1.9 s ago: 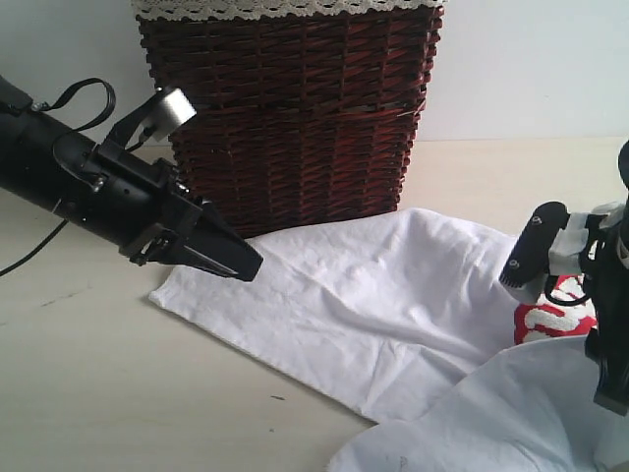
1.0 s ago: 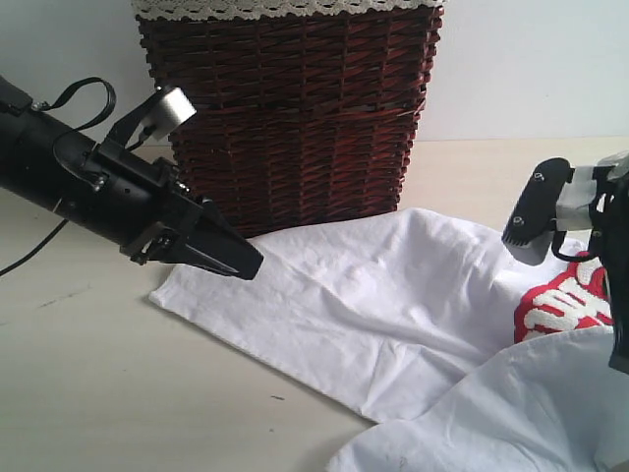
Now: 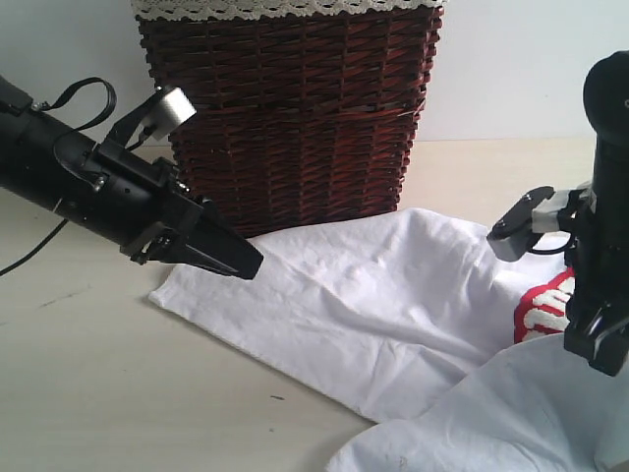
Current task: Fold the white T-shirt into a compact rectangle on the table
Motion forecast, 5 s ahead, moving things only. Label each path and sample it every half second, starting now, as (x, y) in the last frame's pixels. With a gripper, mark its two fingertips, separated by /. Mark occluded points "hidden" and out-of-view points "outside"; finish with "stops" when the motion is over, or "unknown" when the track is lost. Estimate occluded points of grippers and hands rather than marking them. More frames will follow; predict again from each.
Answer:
white T-shirt: (442, 336) (442, 336) (437, 334) (437, 334) (438, 335) (438, 336) (422, 303) (382, 218) (335, 152) (322, 145) (338, 253)
robot's left gripper: (240, 269)/(262, 273) (240, 269)/(262, 273) (208, 304)/(227, 319) (155, 282)/(146, 323) (177, 291)/(169, 330) (183, 284)/(181, 301) (176, 269)/(177, 271) (32, 106)/(33, 109) outside outside outside
robot's right gripper: (600, 373)/(620, 341) (602, 379)/(618, 356) (585, 337)/(587, 334) (569, 324)/(572, 322) (564, 324)/(567, 322) (558, 322)/(560, 319) (551, 309)/(554, 306) (627, 162)/outside outside outside (627, 374)/(627, 369)

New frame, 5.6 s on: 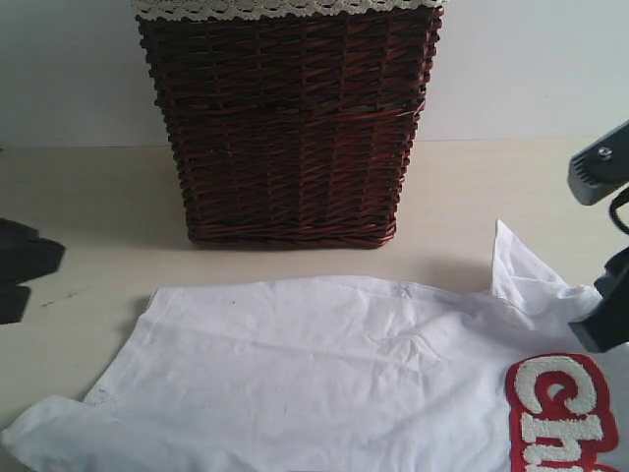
white T-shirt: (356, 383) (356, 383) (354, 377) (320, 360) stops
robot's left gripper: (28, 241)/(58, 260) (181, 304)/(199, 312) (183, 308)/(202, 312) (96, 287)/(116, 282) (117, 252)/(131, 241) (182, 348)/(196, 342) (192, 369)/(207, 366) (194, 361)/(209, 358) (195, 362)/(211, 358) (193, 344)/(213, 344) (181, 323)/(203, 322)
robot's right gripper: (601, 294)/outside (562, 372)/(562, 372) (494, 345)/(495, 345) (421, 280)/(421, 280) (462, 305)/(463, 305) (477, 417)/(488, 412) (482, 446)/(514, 382) (507, 428)/(508, 427) (602, 456)/(603, 454) outside outside

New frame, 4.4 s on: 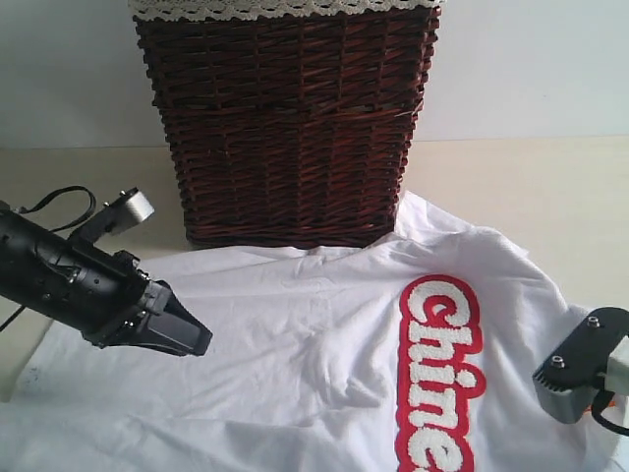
white T-shirt: (320, 360) (320, 360) (320, 360) (320, 360) (320, 360) (307, 357) (298, 354) (303, 355) stops
robot's left gripper: (194, 349)/(213, 349) (188, 339)/(209, 340) (192, 307)/(209, 300) (196, 380)/(203, 376) (183, 381)/(196, 377) (148, 338)/(168, 334) (132, 303)/(148, 294) (145, 351)/(159, 343) (102, 316)/(102, 341) (65, 307)/(43, 378) (54, 294)/(36, 364)
robot's right gripper: outside outside (519, 448)/(547, 428) outside outside (484, 447)/(484, 447) (477, 450)/(477, 450) (522, 360)/(523, 359) (478, 387)/(478, 386) (502, 371)/(496, 326) (508, 363)/(506, 299)

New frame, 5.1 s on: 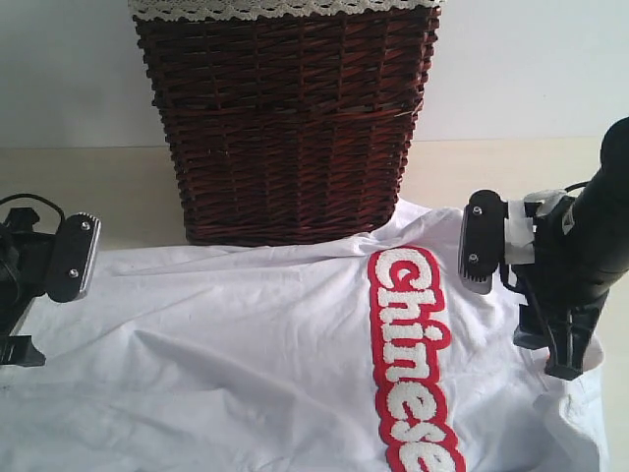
robot's left gripper: (54, 292)/(37, 363) (66, 315)/(53, 383) (67, 358)/(60, 389) (69, 354)/(69, 357) (70, 353)/(70, 356) (70, 355)/(69, 359) (70, 356)/(70, 359) (73, 355)/(72, 358) (78, 353)/(78, 356) stops
robot's right gripper: (520, 348)/(522, 296) (493, 318)/(502, 270) (497, 325)/(505, 277) (516, 355)/(516, 355) (484, 345)/(493, 328) (491, 355)/(498, 335) (537, 385)/(524, 320) (503, 354)/(503, 351) (480, 317)/(480, 316) (555, 367)/(555, 366) (484, 356)/(483, 356)

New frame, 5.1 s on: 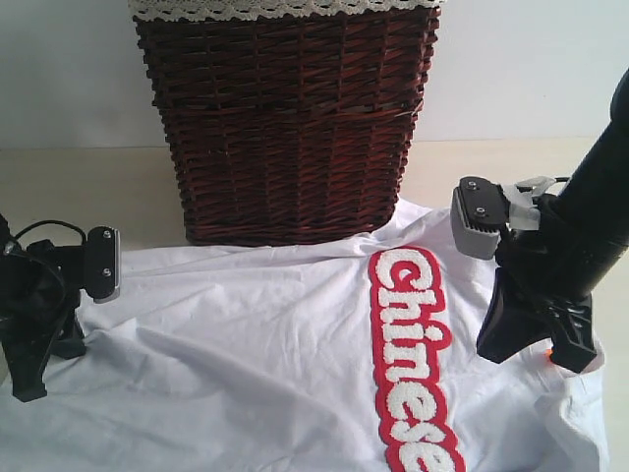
robot's left gripper: (80, 351)/(80, 354) (80, 351)/(80, 354) (82, 349)/(82, 352) (82, 348)/(82, 351) (83, 346)/(84, 349) (84, 345)/(85, 348) (85, 345)/(85, 348) (85, 344)/(85, 348) (86, 343)/(86, 346) (86, 342)/(87, 345) (85, 335)/(81, 371)
robot's right gripper: (483, 356)/(483, 356) (496, 367)/(496, 362) (524, 394)/(524, 324) (537, 390)/(525, 314) (534, 408)/(514, 337) (523, 398)/(505, 330) (515, 398)/(502, 332) (509, 396)/(505, 332) (524, 389)/(523, 318) (508, 391)/(509, 318) (503, 405)/(504, 335)

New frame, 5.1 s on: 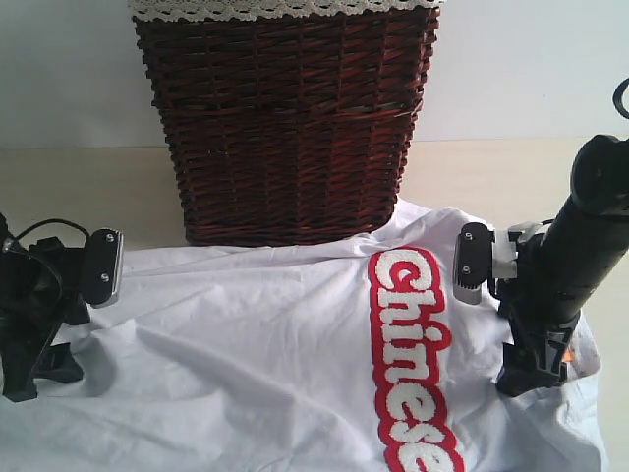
white T-shirt: (306, 355) (299, 354) (326, 317) (356, 278) (346, 301) (326, 339) (327, 343) (349, 377) (369, 413) hidden (339, 418)
robot's left gripper: (85, 327)/(77, 383) (78, 363)/(77, 367) (9, 243)/(10, 247) outside outside outside outside outside outside outside outside
robot's right gripper: (503, 405)/(503, 335) (491, 378)/(494, 348) (539, 236)/(539, 232) (584, 114)/(586, 108) outside outside (517, 271)/(521, 267) (517, 331)/(517, 324) (622, 317)/(622, 306) outside outside

